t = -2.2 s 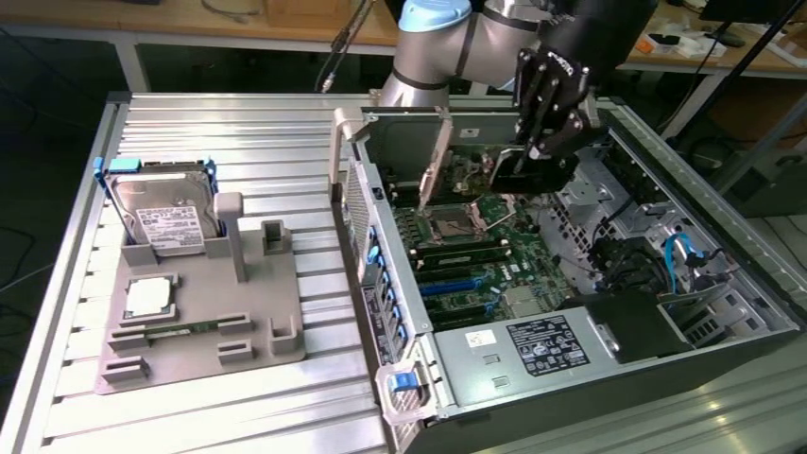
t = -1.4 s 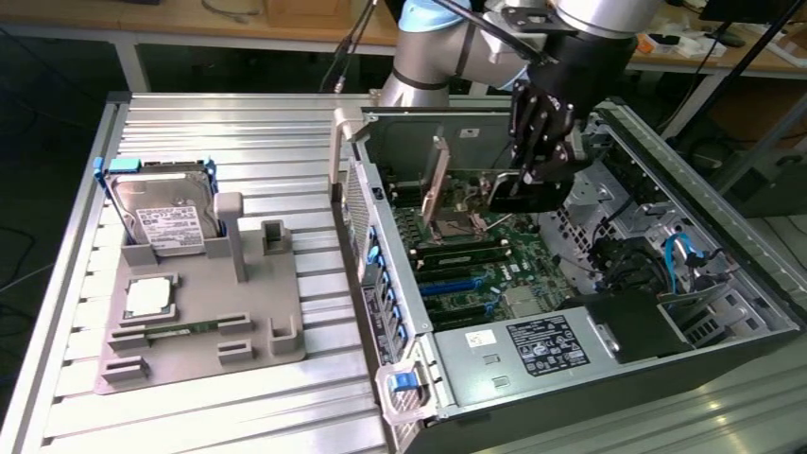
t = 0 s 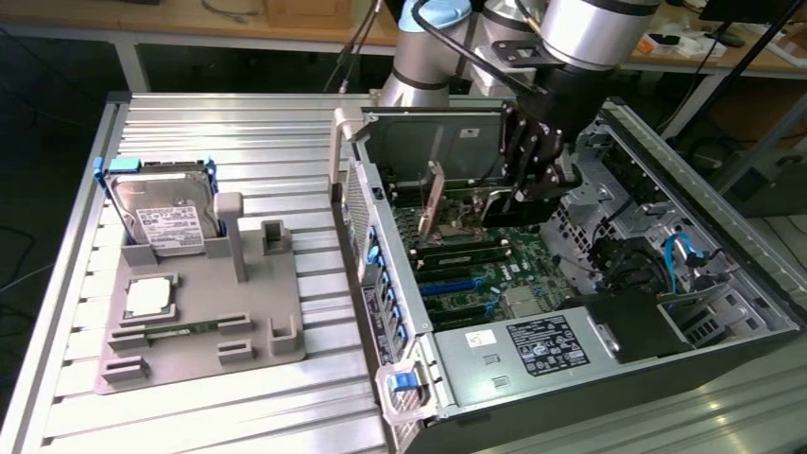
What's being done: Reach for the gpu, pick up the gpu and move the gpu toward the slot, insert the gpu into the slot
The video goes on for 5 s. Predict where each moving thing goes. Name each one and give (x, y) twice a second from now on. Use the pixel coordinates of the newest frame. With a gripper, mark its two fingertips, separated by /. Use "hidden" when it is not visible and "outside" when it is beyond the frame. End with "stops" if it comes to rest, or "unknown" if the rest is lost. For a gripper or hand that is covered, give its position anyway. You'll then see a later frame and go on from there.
graphics card: (489, 209) (487, 214) (485, 218) (483, 223) (481, 227) (479, 230) (477, 234) stops
gripper: (506, 196)/(512, 207) (503, 201)/(508, 212) (500, 207)/(505, 217) (497, 212)/(503, 222) (495, 217)/(500, 227) (492, 221)/(498, 231) (490, 226)/(495, 236) stops

